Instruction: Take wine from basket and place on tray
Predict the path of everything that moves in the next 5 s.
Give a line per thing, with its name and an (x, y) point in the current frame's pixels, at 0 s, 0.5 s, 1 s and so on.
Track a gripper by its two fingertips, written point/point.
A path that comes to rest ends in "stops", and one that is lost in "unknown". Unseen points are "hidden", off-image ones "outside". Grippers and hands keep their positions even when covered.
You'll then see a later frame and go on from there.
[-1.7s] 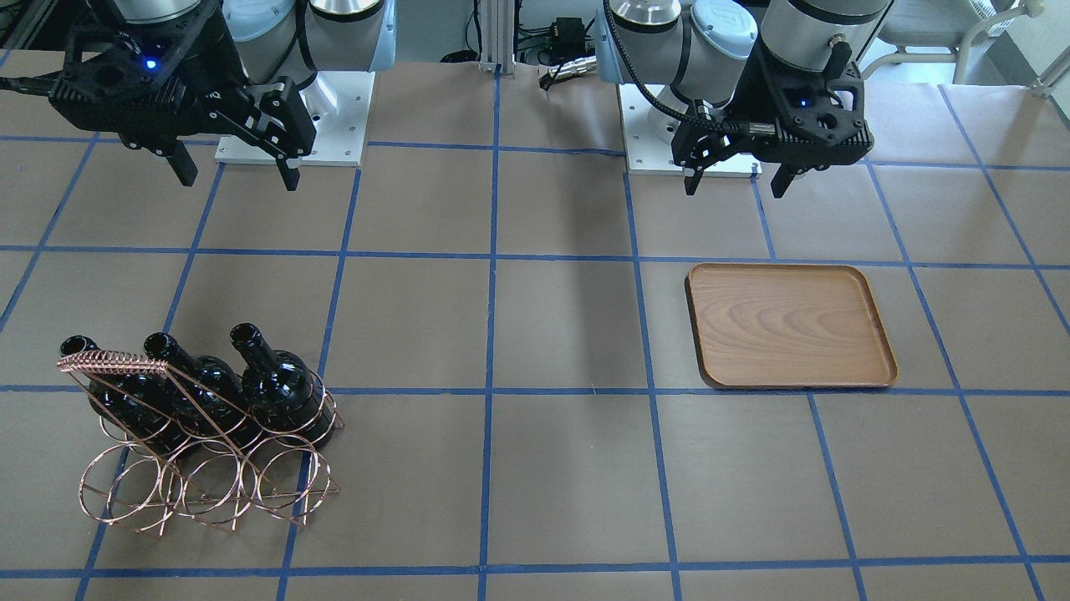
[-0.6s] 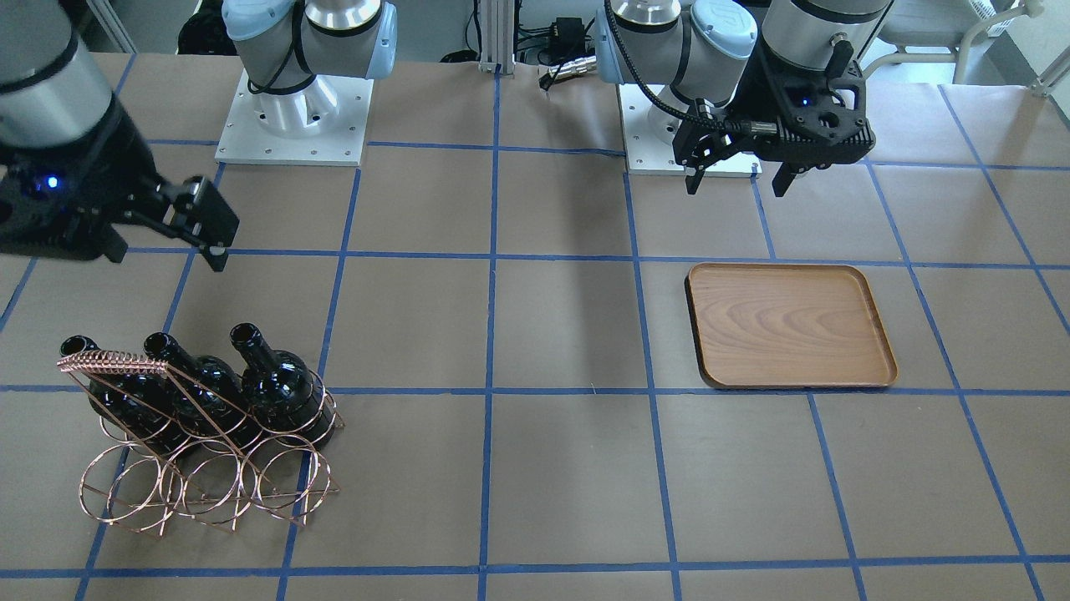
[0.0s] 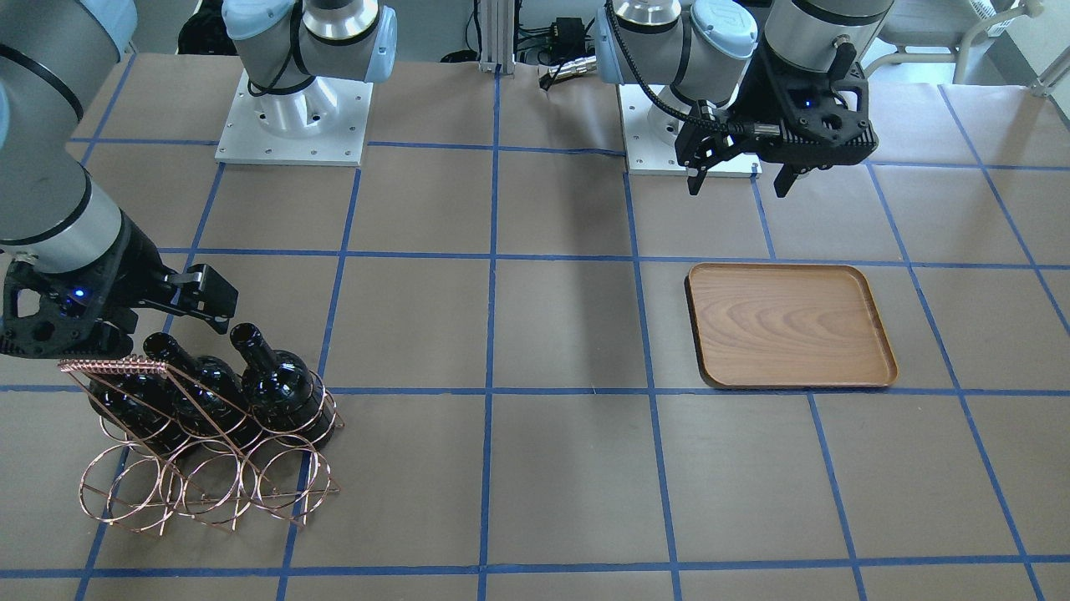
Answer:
dark wine bottle: (207, 394) (207, 394) (207, 394) (207, 394) (202, 385) (196, 376) (190, 366) (193, 299) (282, 247) (395, 242) (485, 264)
robot's left gripper: (773, 193)/(695, 192) (773, 194)/(694, 192) (772, 194)/(694, 193) (773, 194)/(694, 193) (773, 194)/(695, 193) (773, 195)/(695, 193) (774, 195)/(696, 194) (775, 195)/(697, 194) (776, 195)/(698, 194) (813, 202)/(734, 198) (835, 204)/(756, 201)
robot's right gripper: (219, 324)/(132, 323) (218, 344)/(155, 345) (184, 350)/(182, 350) (189, 354)/(166, 355) (190, 372)/(142, 373) (177, 374)/(146, 375) (155, 339)/(120, 339) (142, 232)/(106, 232) (259, 180)/(229, 177) (408, 200)/(381, 196) (523, 231)/(498, 225)

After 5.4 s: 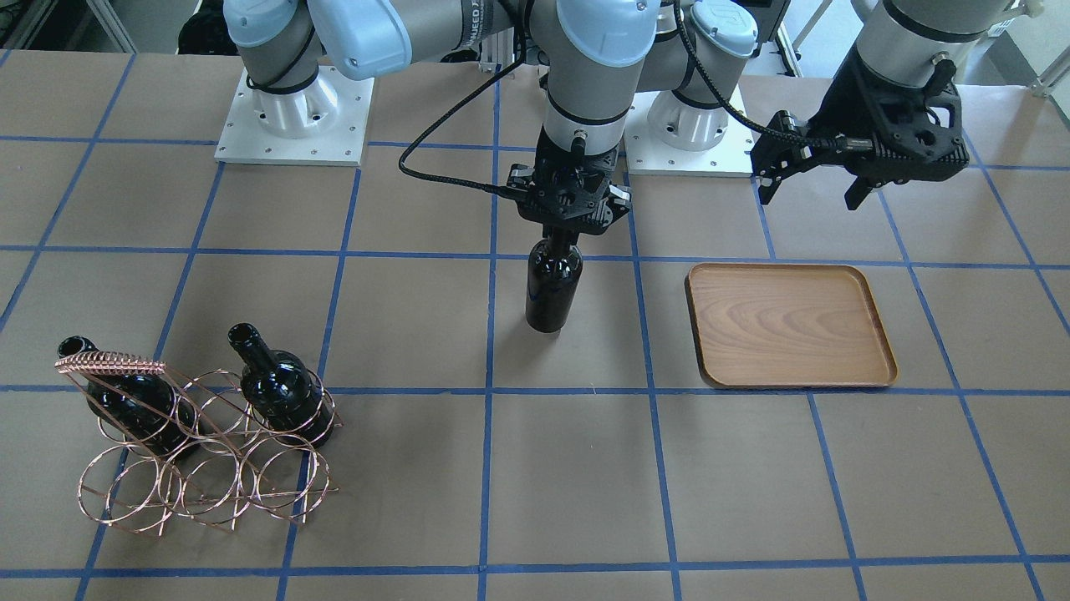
dark wine bottle: (553, 280) (563, 287) (570, 292) (570, 292) (570, 292) (570, 292) (570, 292) (570, 292) (569, 292) (580, 292) (649, 300)
robot's left gripper: (844, 205)/(764, 201) (845, 205)/(766, 201) (841, 203)/(761, 198) (827, 201)/(748, 195) (750, 201)/(673, 191) (657, 205)/(583, 192) (620, 233)/(552, 218) (607, 248)/(547, 235) (600, 250)/(555, 240) (590, 248)/(566, 243) (644, 249)/(618, 245)
robot's right gripper: (570, 241)/(545, 235) (587, 250)/(562, 245) (595, 251)/(550, 242) (553, 245)/(476, 237) (404, 212)/(316, 212) (323, 189)/(234, 191) (303, 193)/(211, 193) stops

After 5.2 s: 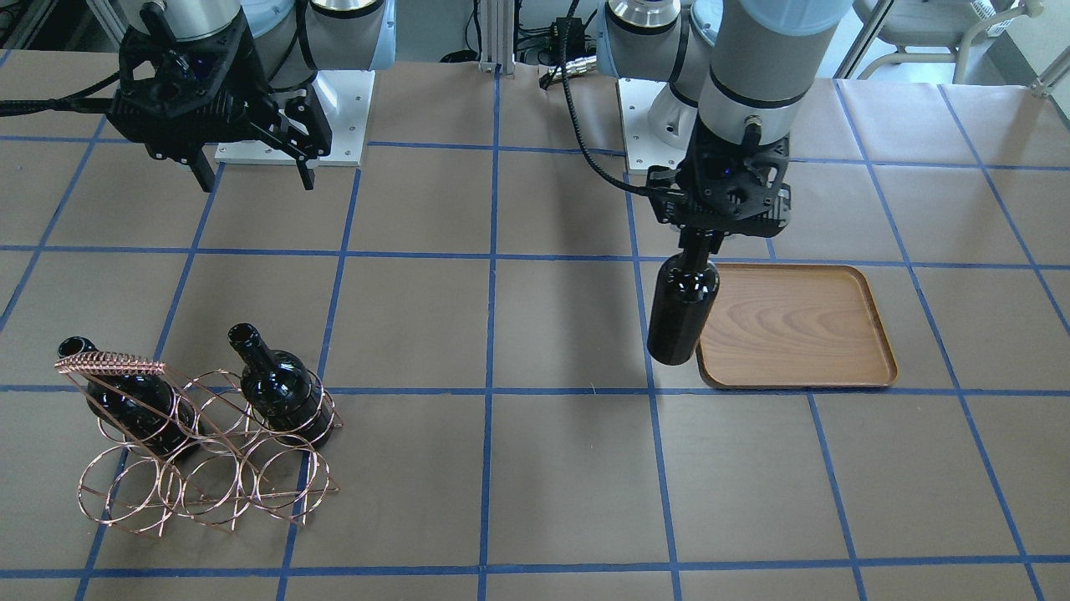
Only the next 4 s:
dark wine bottle: (682, 304) (726, 296) (769, 288) (813, 280) (818, 283) stops
robot's left gripper: (709, 248)/(681, 243) (830, 248)/(801, 243) (867, 237)/(841, 233) (868, 235)/(843, 230) (869, 242)/(845, 238) (869, 248)/(846, 244) (879, 249)/(843, 243) (905, 225)/(836, 217) (870, 193)/(791, 189)

